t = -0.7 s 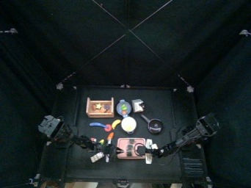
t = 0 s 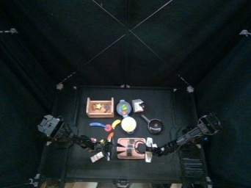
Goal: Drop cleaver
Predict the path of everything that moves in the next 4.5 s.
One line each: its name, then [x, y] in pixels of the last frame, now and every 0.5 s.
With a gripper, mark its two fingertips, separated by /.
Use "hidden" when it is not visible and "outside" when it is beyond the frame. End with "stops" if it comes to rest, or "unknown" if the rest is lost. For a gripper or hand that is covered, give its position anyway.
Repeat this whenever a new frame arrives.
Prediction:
white toy cleaver: [132, 148] [136, 143] [139, 137] [142, 133] [146, 131] [144, 132] stops
robot's left gripper: [124, 144]/[124, 152] [119, 127]/[121, 135] [111, 118]/[113, 126] [111, 124]/[112, 133] stops
robot's right gripper: [138, 150]/[138, 146] [140, 145]/[141, 142] [144, 141]/[146, 138] [151, 139]/[153, 137] [151, 137]/[153, 135] [150, 137]/[152, 136] stops

